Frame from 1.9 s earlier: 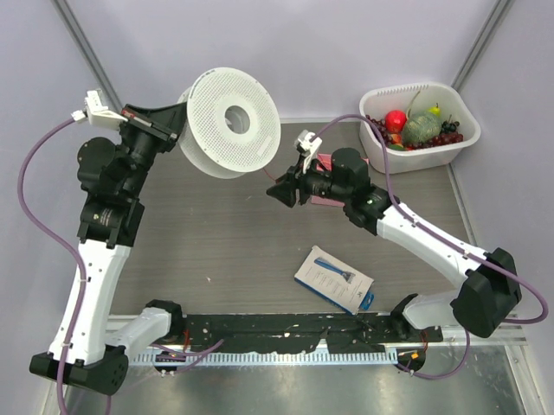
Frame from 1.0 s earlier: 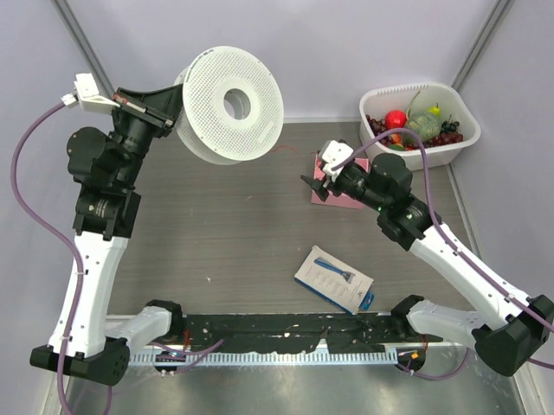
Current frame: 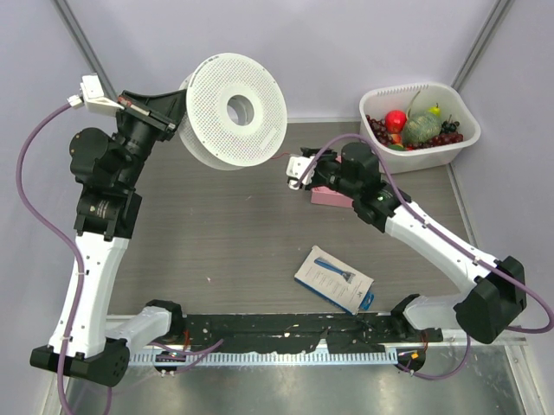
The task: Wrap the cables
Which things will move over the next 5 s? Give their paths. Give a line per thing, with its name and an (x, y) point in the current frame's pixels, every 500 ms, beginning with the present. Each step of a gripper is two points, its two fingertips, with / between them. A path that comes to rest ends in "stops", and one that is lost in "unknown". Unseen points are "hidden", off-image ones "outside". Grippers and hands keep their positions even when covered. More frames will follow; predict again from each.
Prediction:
white perforated spool: (233, 112) (233, 113) (233, 113) (233, 113) (233, 113) (229, 117) (234, 134) (243, 164) (246, 190) (249, 208) (260, 212)
thin red cable: (280, 156) (280, 154) (280, 154) (280, 153) (280, 152) (264, 176) (243, 190) (229, 183) hidden hidden (258, 187)
robot's left gripper: (188, 89)/(188, 89) (188, 91)/(189, 90) (188, 91)/(189, 90) (188, 91)/(189, 90) (189, 91)/(189, 90) (187, 93)/(187, 92) (196, 114)/(196, 114) (219, 141)/(220, 141) (227, 161)/(228, 161) (238, 172)/(239, 172) (249, 180)/(249, 180)
robot's right gripper: (296, 163)/(300, 149) (292, 161)/(295, 152) (291, 158)/(293, 151) (291, 155)/(293, 150) (290, 153)/(291, 152) (288, 169)/(288, 169) (267, 219)/(267, 219) (240, 208)/(240, 208) (240, 175)/(240, 175) (248, 164)/(248, 164) (270, 157)/(270, 157)

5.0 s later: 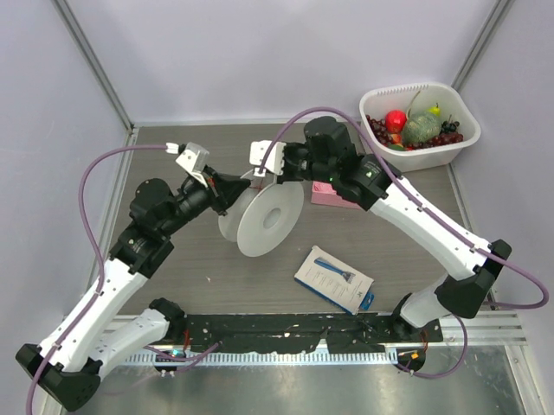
white perforated spool: (261, 213) (265, 198) (259, 180) (252, 154) (244, 143) (241, 139) (232, 140) (232, 141) (236, 142) (234, 146) (232, 148)
thin red cable: (258, 187) hidden hidden hidden hidden hidden hidden hidden hidden hidden (261, 149)
robot's left gripper: (249, 180)/(250, 180) (242, 163)/(242, 163) (236, 144)/(236, 144) (223, 123)/(223, 123) (216, 131)/(216, 131) (216, 132)/(216, 131) (210, 136)/(210, 135) (211, 138)/(211, 137) (217, 140)/(217, 139) (211, 140)/(211, 136) (191, 143)/(191, 134)
robot's right gripper: (271, 157)/(271, 157) (290, 156)/(290, 156) (286, 155)/(286, 155) (280, 144)/(280, 144) (269, 143)/(269, 143) (263, 138)/(263, 138) (250, 136)/(250, 136) (248, 137)/(248, 137) (252, 138)/(252, 138) stops

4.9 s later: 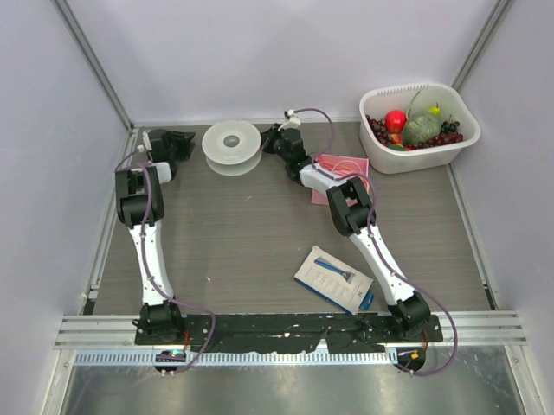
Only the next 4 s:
thin red cable: (261, 149) (261, 151) (260, 153) (230, 179) stops
robot's left gripper: (192, 143)/(193, 134) (185, 152)/(186, 142) (185, 151)/(186, 141) (185, 151)/(186, 141) (182, 148)/(183, 136) (171, 146)/(178, 129) (156, 124)/(178, 109) (191, 154)/(221, 154) (178, 187)/(210, 191)
robot's right gripper: (256, 138)/(256, 138) (256, 144)/(256, 144) (254, 144)/(257, 145) (253, 142)/(260, 144) (258, 139)/(269, 142) (263, 123)/(276, 125) (280, 88)/(302, 87) (340, 117)/(366, 114) (352, 178)/(377, 173)

